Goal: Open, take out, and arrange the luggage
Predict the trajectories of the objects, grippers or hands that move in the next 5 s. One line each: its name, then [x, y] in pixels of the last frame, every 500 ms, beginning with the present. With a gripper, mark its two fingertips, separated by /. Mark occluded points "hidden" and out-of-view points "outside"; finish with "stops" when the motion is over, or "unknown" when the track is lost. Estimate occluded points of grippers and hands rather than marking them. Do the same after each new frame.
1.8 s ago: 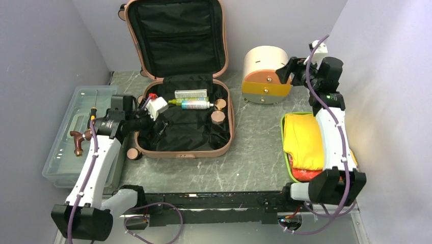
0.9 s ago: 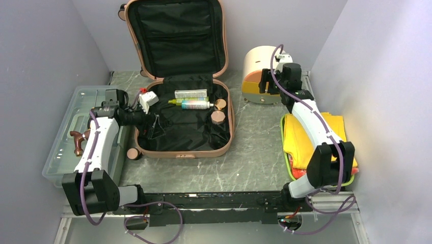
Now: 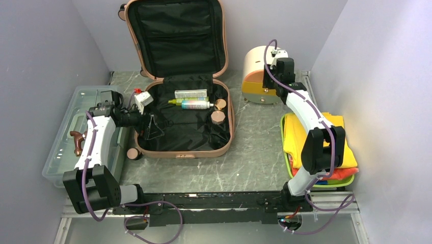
orange drawer: [267, 77] [267, 78] [266, 83] [265, 87] stops
pink octagonal compact: [218, 117] [218, 117] [218, 117] [218, 117] [218, 117] [218, 117] hidden hidden hidden [232, 74] [248, 75]
left gripper: [149, 140]/[163, 134] [149, 140]/[163, 134] [148, 140]/[163, 134] [148, 139]/[163, 134] [156, 129]/[171, 124] [192, 114]/[206, 104] [211, 121]/[227, 115] [211, 120]/[227, 114] [214, 109]/[228, 101] [222, 83]/[234, 73] [238, 86]/[250, 78]
right gripper: [265, 82]/[271, 82] [266, 84]/[271, 84] [266, 91]/[271, 92] [263, 99]/[268, 101] [256, 103]/[264, 112] [263, 105]/[270, 118] [271, 101]/[277, 117] [272, 100]/[277, 116] [278, 97]/[282, 113] [287, 94]/[292, 110] [289, 94]/[294, 110]

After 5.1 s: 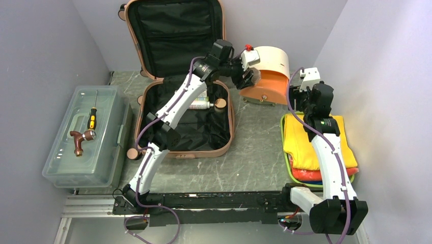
pink octagonal compact: [253, 75] [258, 76] [255, 81] [255, 84] [254, 86] [254, 86] [254, 86] [254, 86] hidden [254, 86] [254, 86]
left gripper: [242, 87]/[255, 79] [246, 88]/[259, 81] [247, 92]/[261, 85] [246, 90]/[260, 82] [237, 85]/[251, 75] [223, 88]/[237, 75] [216, 99]/[229, 86] [198, 96]/[210, 83] [151, 97]/[161, 84] [138, 127]/[152, 119] [138, 134]/[154, 128]
right gripper: [290, 94]/[294, 110] [290, 94]/[294, 110] [290, 94]/[294, 110] [289, 94]/[293, 110] [288, 94]/[292, 110] [288, 94]/[292, 110] [289, 94]/[293, 110] [274, 87]/[280, 103] [230, 78]/[241, 89] [213, 97]/[226, 103] [212, 104]/[225, 108]

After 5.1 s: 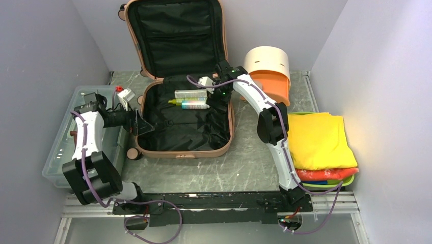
right gripper: [213, 104]/[225, 108] [215, 106]/[226, 107] [216, 100]/[227, 101] [253, 73]/[262, 79] [271, 81]/[280, 88] [272, 82]/[281, 88] [272, 81]/[282, 88] [271, 80]/[282, 87] [270, 80]/[282, 86] [265, 90]/[278, 83] [259, 101]/[274, 81]

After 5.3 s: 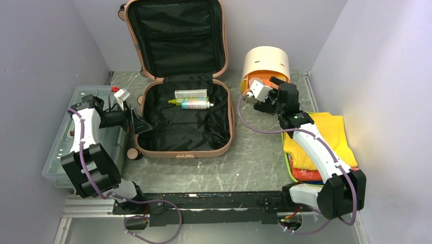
orange drawer: [266, 88] [267, 81] [267, 77] stops
yellow drawer: [266, 88] [266, 88] [266, 88] [265, 88] [265, 88] [265, 88] [265, 88] [265, 89] [265, 95] [265, 98] [265, 99]
left gripper: [135, 135]/[153, 128] [134, 135]/[152, 128] [134, 135]/[152, 128] [134, 135]/[151, 128] [134, 135]/[151, 128] [133, 135]/[150, 128] [132, 135]/[150, 128] [132, 135]/[150, 128] [132, 135]/[150, 128] [132, 135]/[150, 128] [142, 128]/[156, 121]
right gripper: [256, 107]/[272, 79] [253, 96]/[271, 68] [252, 86]/[271, 61] [254, 89]/[273, 63] [261, 84]/[268, 100] [257, 97]/[269, 100] [261, 94]/[270, 96] [263, 94]/[269, 95] [263, 104]/[269, 104] [262, 110]/[269, 112] [259, 113]/[267, 120]

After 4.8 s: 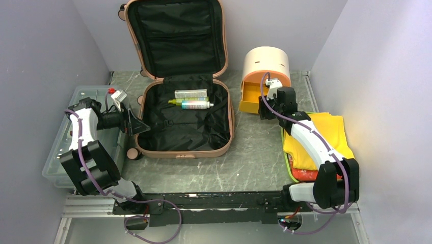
pastel spray bottle: [197, 105] [197, 105] [197, 105] [197, 105] [197, 105] [197, 105] [197, 107] [196, 113] [194, 121] stops
small green bottle cap: [171, 102] [171, 102] hidden hidden hidden hidden hidden hidden hidden [149, 140] [160, 131]
left gripper: [132, 135]/[150, 128] [153, 120]/[163, 111] [165, 112]/[174, 102] [170, 107]/[178, 97] [170, 105]/[176, 98] [171, 105]/[175, 100] [171, 104]/[175, 98] [169, 102]/[175, 96] [166, 108]/[179, 98] [172, 108]/[184, 97] [172, 111]/[184, 106]
right gripper: [260, 113]/[269, 115] [257, 113]/[265, 127] [260, 115]/[269, 128] [261, 115]/[271, 128] [262, 115]/[271, 128] [262, 115]/[271, 128] [262, 115]/[271, 128] [261, 117]/[271, 129] [257, 122]/[269, 133] [235, 115]/[241, 106] [219, 113]/[222, 98]

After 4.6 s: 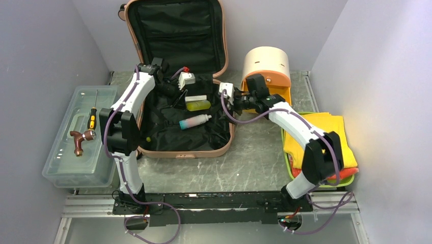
yellow-green bottle: [192, 107] [190, 109] [187, 105] [187, 104] [187, 104] [187, 105] [187, 104] [187, 103] [186, 89] [222, 91] [244, 91]
small green bottle cap: [149, 140] [165, 127] stops
left gripper: [173, 108]/[186, 96] [171, 113]/[183, 110] [153, 110]/[167, 108] [147, 116]/[161, 115] [145, 123]/[161, 122] [144, 127]/[161, 126] [144, 129]/[161, 127] [144, 130]/[161, 128] [144, 130]/[159, 129] [137, 121]/[149, 119] [129, 122]/[140, 119]
right gripper: [229, 113]/[234, 98] [215, 113]/[217, 98] [204, 104]/[206, 90] [202, 107]/[204, 94] [201, 109]/[203, 97] [201, 110]/[203, 100] [200, 109]/[201, 100] [200, 107]/[201, 98] [202, 94]/[203, 85] [237, 100]/[240, 90] [255, 103]/[260, 95]

